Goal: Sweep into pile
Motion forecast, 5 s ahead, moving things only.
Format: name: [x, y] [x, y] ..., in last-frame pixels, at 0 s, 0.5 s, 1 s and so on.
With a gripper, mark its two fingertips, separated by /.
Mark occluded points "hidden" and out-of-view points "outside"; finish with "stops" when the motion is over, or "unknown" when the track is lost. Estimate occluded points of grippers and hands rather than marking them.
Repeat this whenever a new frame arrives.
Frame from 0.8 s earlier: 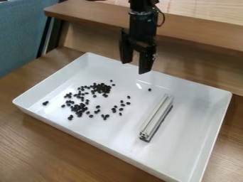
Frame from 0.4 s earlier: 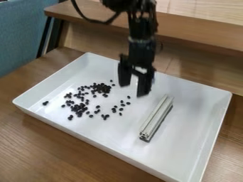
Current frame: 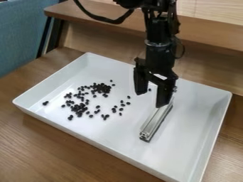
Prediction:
silver aluminum bar: [156, 118] [156, 118] [156, 118] [156, 118] [157, 118] [150, 120] [137, 119] [123, 108] [109, 99] [95, 94] [83, 94]
black beans: [92, 100] [92, 100] [92, 100] [92, 100] [92, 100] [92, 100] [92, 100] [90, 99] [87, 98] [82, 97] [75, 98]
black robot gripper: [140, 94]/[161, 107] [141, 100]/[167, 111] [139, 106]/[166, 116] [145, 113]/[167, 122] [151, 117]/[167, 126] [147, 118]/[159, 127] [135, 117]/[146, 126] [122, 107]/[132, 115] [108, 97]/[117, 105] [92, 93]/[103, 98] [79, 93]/[91, 98]

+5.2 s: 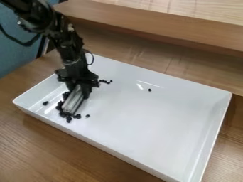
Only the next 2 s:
silver aluminum bar: [78, 94] [65, 96] [62, 99] stops
black beans: [71, 98] [62, 98] [58, 98] stops
black robot gripper: [74, 93]/[86, 98] [60, 95]/[73, 101] [54, 95]/[75, 99] [72, 78]/[93, 84] [91, 57]/[111, 66]

